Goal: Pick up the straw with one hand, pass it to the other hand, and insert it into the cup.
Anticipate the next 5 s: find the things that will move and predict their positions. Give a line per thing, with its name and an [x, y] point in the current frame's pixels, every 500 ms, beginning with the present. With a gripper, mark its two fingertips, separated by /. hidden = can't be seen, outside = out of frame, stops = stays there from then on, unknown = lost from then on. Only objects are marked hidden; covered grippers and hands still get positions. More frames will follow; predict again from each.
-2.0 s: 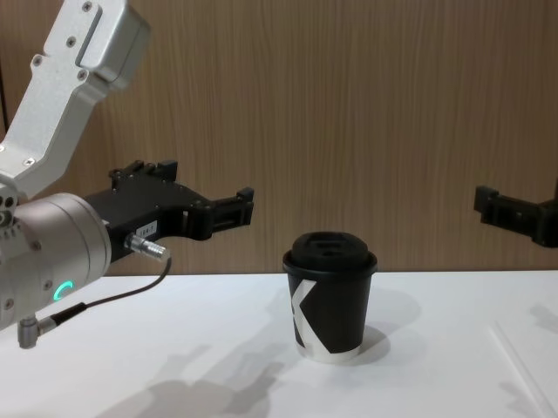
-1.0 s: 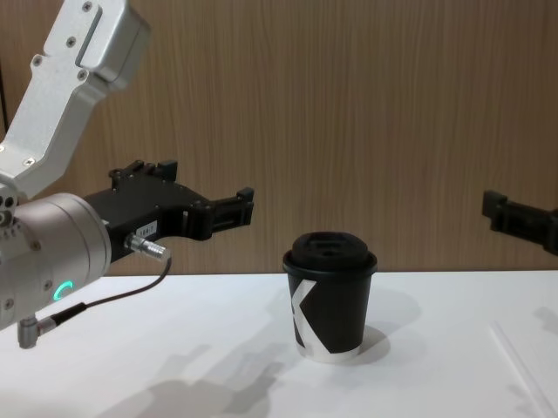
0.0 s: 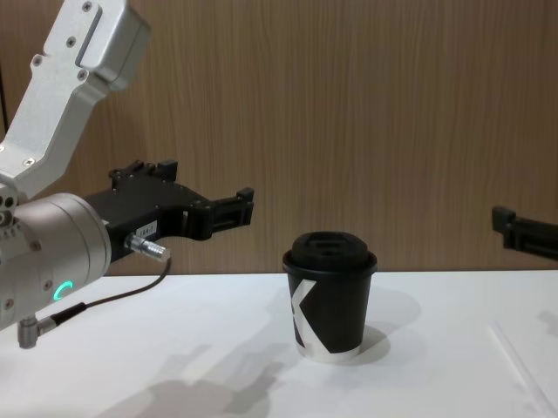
right gripper: [499, 219]/[556, 206] [482, 200]/[556, 186] [481, 199]/[556, 185] [481, 199]/[556, 185] [481, 199]/[556, 187] [481, 200]/[556, 188] [481, 201]/[556, 189] [475, 234]/[555, 219] [471, 282]/[551, 264] [477, 331]/[554, 310] [487, 364]/[556, 342]

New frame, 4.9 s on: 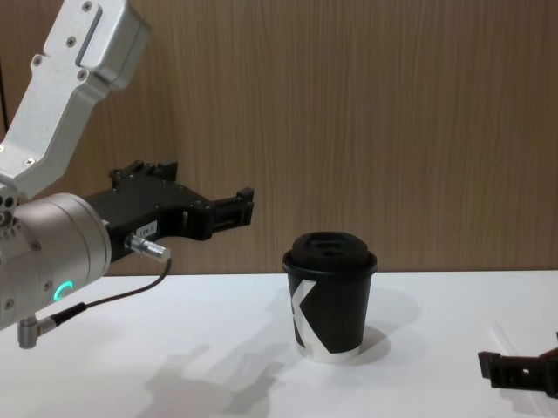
white wrapped straw: [528, 374] [528, 374] [528, 374] [528, 374] [528, 374] [528, 374] [528, 374] [528, 374] [528, 374] [515, 374] [502, 374]
right gripper: [486, 365]/[556, 342] [493, 363]/[556, 341] [499, 369]/[556, 347] [503, 376]/[556, 354] [503, 379]/[556, 357] [501, 385]/[556, 364] [502, 391]/[556, 371] [509, 394]/[556, 379] [516, 398]/[556, 387] [527, 396]/[551, 389] [538, 394]/[547, 391]

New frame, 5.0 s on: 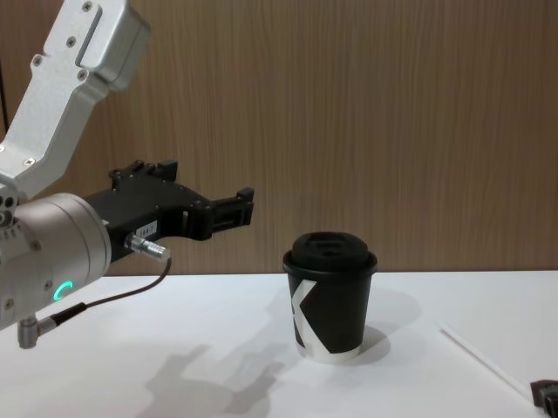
white wrapped straw: [502, 374] [507, 373] [523, 316] [531, 231] [531, 143] [532, 60] [535, 49] stops
left gripper: [248, 203]/[171, 173] [248, 203]/[171, 173] [248, 203]/[171, 173] [248, 203]/[171, 173] [248, 203]/[171, 173] [248, 203]/[171, 173] [248, 203]/[171, 173] [248, 203]/[171, 173] [249, 199]/[172, 169] [257, 177]/[180, 150] [271, 129]/[194, 110]
right gripper: [538, 394]/[547, 391] [541, 388]/[550, 385] [556, 343]/[556, 340] [556, 280]/[556, 277] [556, 206]/[556, 203] [556, 127]/[556, 124] [556, 93]/[556, 89] [555, 83]/[556, 79] [552, 79]/[556, 75] stops

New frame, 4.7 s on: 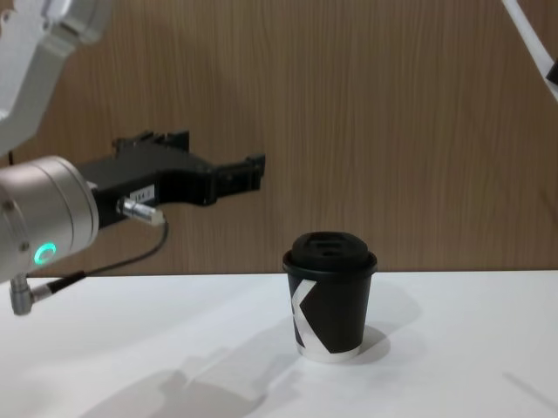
left gripper: [260, 168]/[183, 143] [278, 103]/[202, 88] [296, 39]/[220, 33] [310, 0]/[235, 0] [314, 0]/[244, 0] [337, 0]/[265, 0] [366, 0]/[289, 0] [400, 0]/[318, 0] [430, 0]/[346, 0] [455, 0]/[369, 0] [463, 0]/[377, 0]

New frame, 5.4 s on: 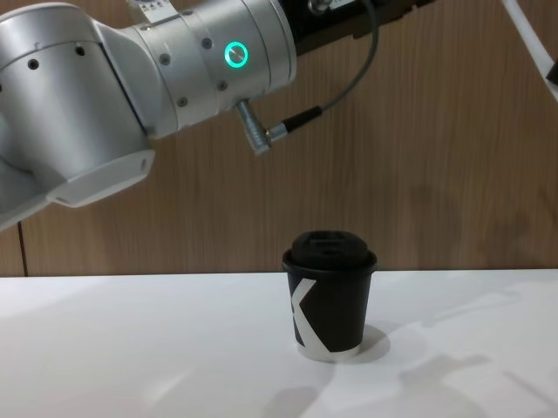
white wrapped straw: [535, 50] [535, 50] [535, 50] [535, 50] [535, 50] [535, 50] [535, 50] [535, 50] [535, 50] [527, 50] [522, 49]
left gripper: [473, 0]/[386, 0] [484, 0]/[396, 0] [490, 0]/[402, 0] [496, 0]/[409, 0] [497, 0]/[410, 0] [490, 0]/[404, 0] [485, 0]/[398, 0] [481, 0]/[396, 0] [482, 0]/[412, 0] [473, 0]/[442, 0] [465, 0]/[451, 0]

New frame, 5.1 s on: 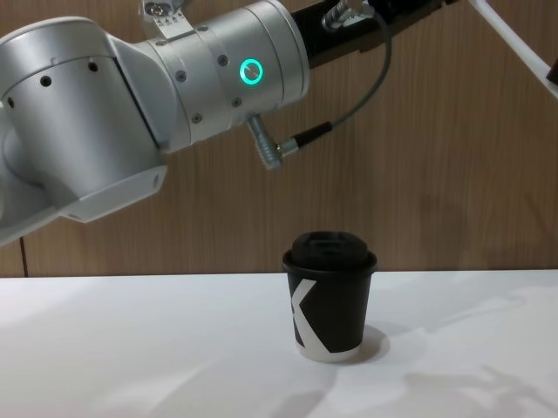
white wrapped straw: [521, 49] [520, 49] [515, 64] [511, 80] [508, 89] stops
right gripper: [552, 77]/[556, 73] [552, 77]/[556, 73] [554, 85]/[546, 71] [556, 93]/[533, 68] [556, 98]/[525, 67] stops

